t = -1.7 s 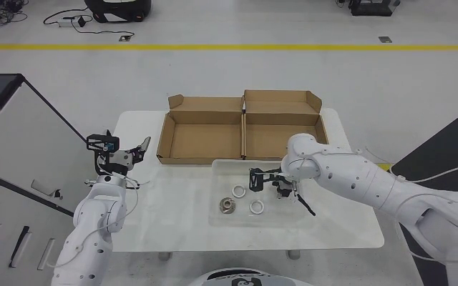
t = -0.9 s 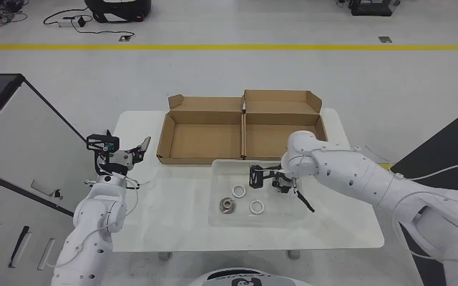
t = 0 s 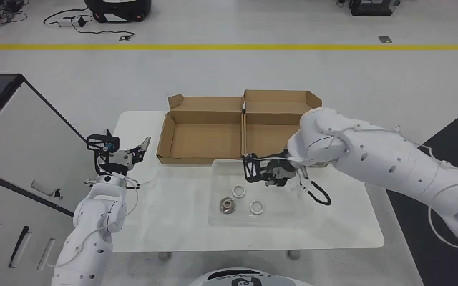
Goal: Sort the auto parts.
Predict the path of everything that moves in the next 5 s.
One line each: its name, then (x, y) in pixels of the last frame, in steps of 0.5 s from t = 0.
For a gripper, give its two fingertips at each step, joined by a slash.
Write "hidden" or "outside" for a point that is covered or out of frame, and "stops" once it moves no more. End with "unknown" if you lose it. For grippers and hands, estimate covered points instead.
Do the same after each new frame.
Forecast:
small silver nut: hidden hidden hidden hidden (242, 152) (236, 151) (249, 137) (250, 135) (259, 128) (279, 126) (300, 131)
robot's right gripper: (267, 181)/(267, 181) (262, 162)/(262, 162) (249, 147)/(249, 146) (249, 147)/(249, 146) (249, 147)/(249, 146) (236, 147)/(236, 147) (248, 134)/(248, 133) (249, 132)/(249, 132) (249, 128)/(249, 128) (276, 118)/(276, 118) (291, 130)/(290, 130)

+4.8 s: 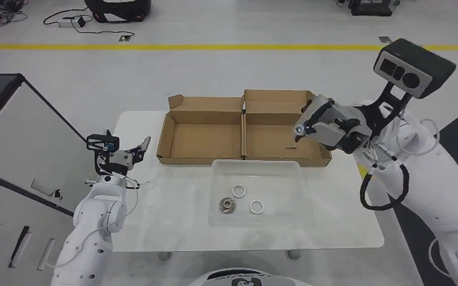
small silver nut: (299, 129) (301, 134) (364, 147) (300, 153) (343, 148) (295, 141) (278, 140) (299, 141) (306, 140) (308, 137) (305, 124)
robot's right gripper: (296, 124)/(295, 124) (298, 129)/(297, 128) (355, 141)/(354, 140) (281, 147)/(281, 146) (340, 144)/(339, 143) (287, 136)/(286, 136) (268, 133)/(268, 133) (301, 136)/(300, 135) (301, 135)/(300, 135) (301, 135)/(300, 135) (314, 114)/(313, 114)

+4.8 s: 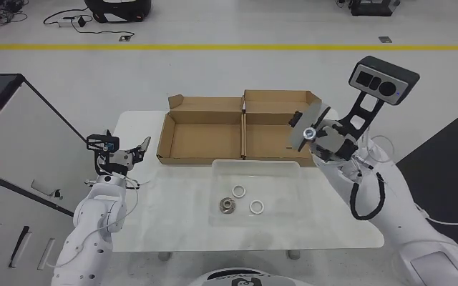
small silver nut: (309, 134) (300, 110) (290, 87) (281, 63) (276, 93) hidden hidden hidden hidden hidden hidden
robot's right gripper: (303, 129)/(303, 129) (338, 99)/(337, 99) (337, 73)/(337, 72) (281, 62)/(281, 61) (272, 94)/(272, 94) (280, 96)/(280, 96) (286, 120)/(286, 120) (297, 132)/(297, 132) (302, 144)/(302, 144) (307, 147)/(307, 147) (305, 149)/(305, 149)

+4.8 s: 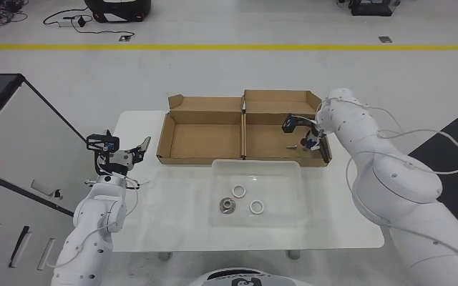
robot's right gripper: (306, 148)/(306, 148) (305, 151)/(306, 150) (301, 154)/(306, 144) (289, 143)/(303, 119) (278, 135)/(290, 110) (276, 133)/(285, 108) (281, 139)/(283, 110) (309, 147)/(302, 118) (337, 150)/(327, 121) (348, 148)/(337, 121) (348, 148)/(337, 121)

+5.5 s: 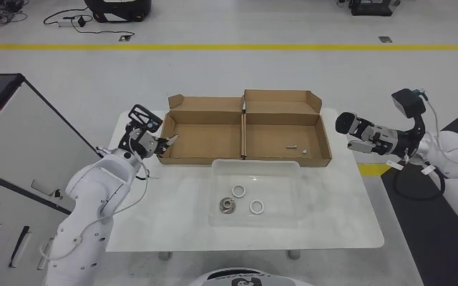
robot's left gripper: (139, 110)/(180, 139) (152, 112)/(184, 148) (167, 114)/(193, 154) (201, 112)/(218, 156) (219, 113)/(225, 158) (224, 124)/(231, 168) (226, 136)/(234, 180) (243, 149)/(250, 193) (252, 158)/(255, 202) (257, 162)/(260, 205) (257, 169)/(259, 205)

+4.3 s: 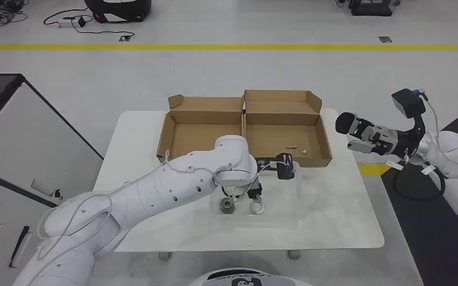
silver metal ring: (256, 207) (256, 207) (256, 207) (256, 207) (256, 207) (256, 207) (256, 207) (256, 207) (257, 207) (260, 202) (263, 187)
robot's left gripper: (255, 161)/(258, 204) (256, 165)/(259, 207) (257, 177)/(258, 200) (255, 184)/(256, 204) (257, 190)/(257, 208) (256, 192)/(256, 210) (257, 194)/(257, 210) (257, 195)/(258, 209) (257, 196)/(258, 208) (259, 200)/(259, 200) (263, 178)/(263, 179)

